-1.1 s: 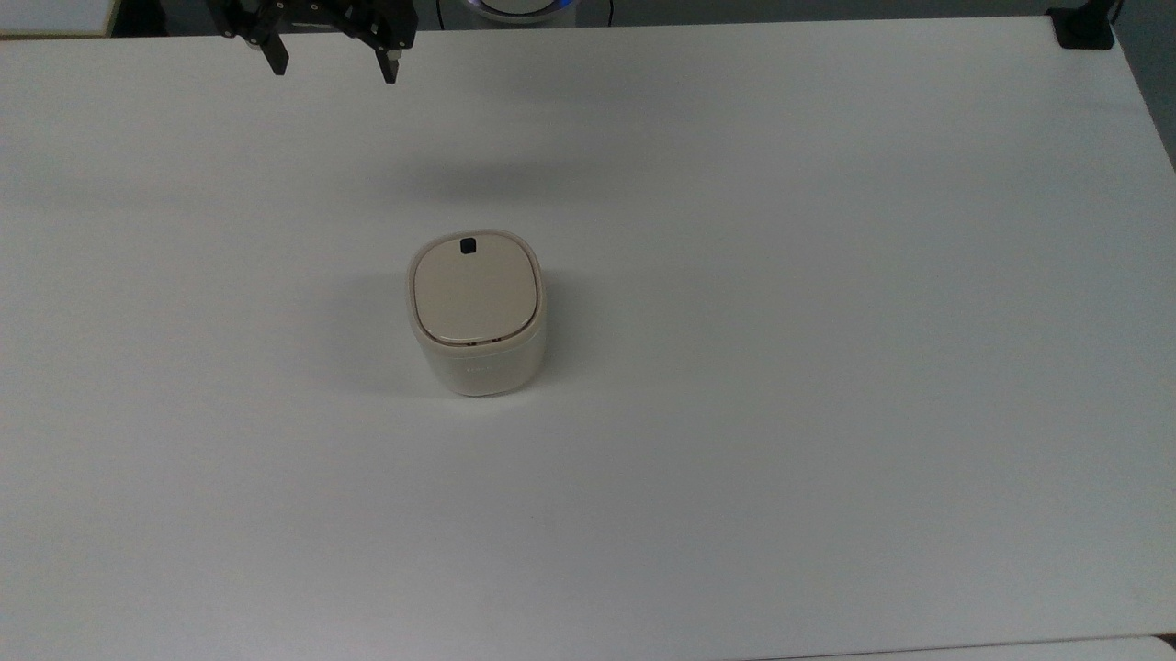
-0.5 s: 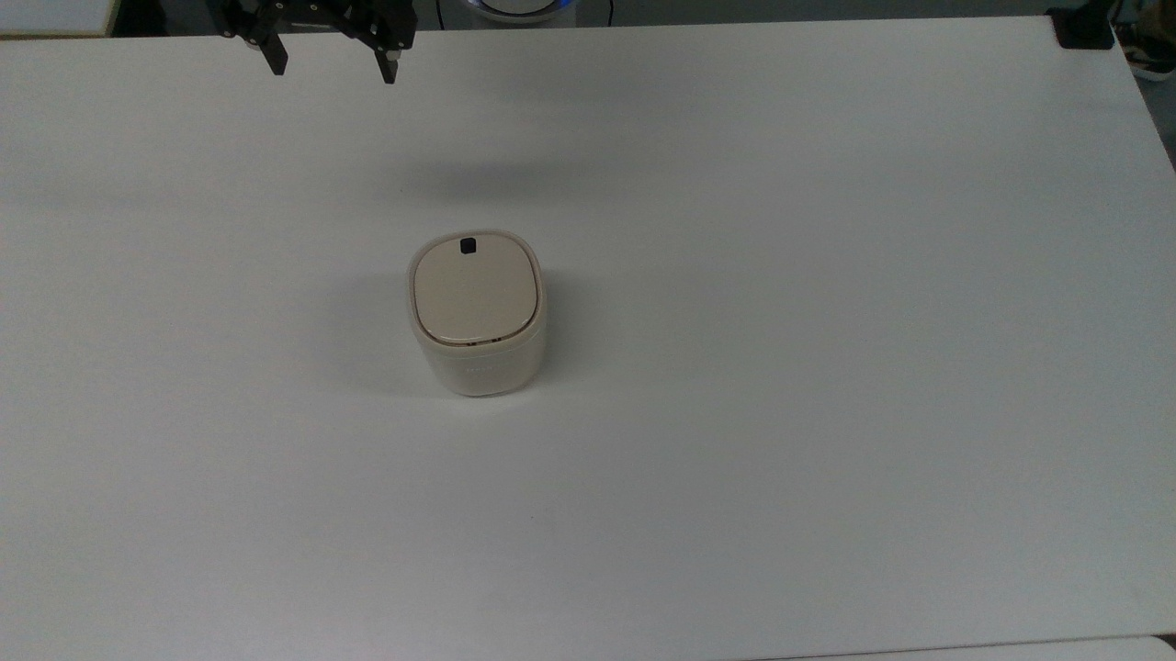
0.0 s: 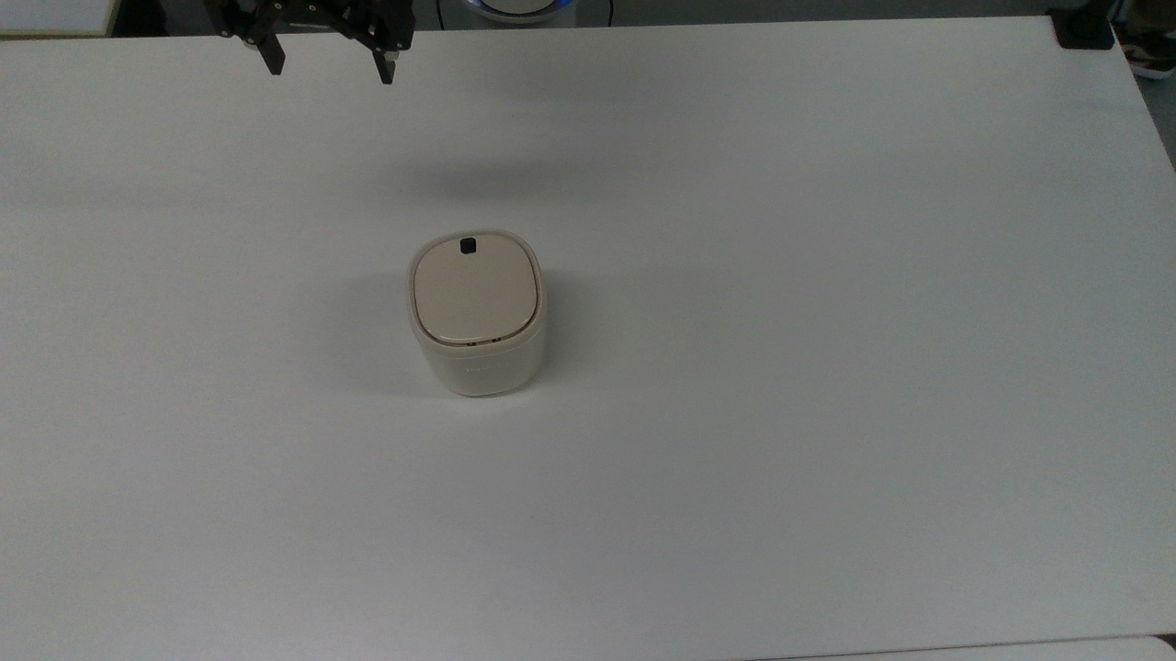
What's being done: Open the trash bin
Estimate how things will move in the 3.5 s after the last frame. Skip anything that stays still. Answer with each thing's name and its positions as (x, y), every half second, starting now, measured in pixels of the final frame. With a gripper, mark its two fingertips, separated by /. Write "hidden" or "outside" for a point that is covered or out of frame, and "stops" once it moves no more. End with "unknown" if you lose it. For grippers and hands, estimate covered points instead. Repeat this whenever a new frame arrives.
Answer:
black robot gripper: (276, 72)/(386, 81) (284, 84)/(384, 87) (334, 128)/(372, 125) (390, 193)/(399, 191) (441, 249)/(450, 247) (455, 280)/(464, 278) (395, 207)/(426, 204) (324, 118)/(410, 121)

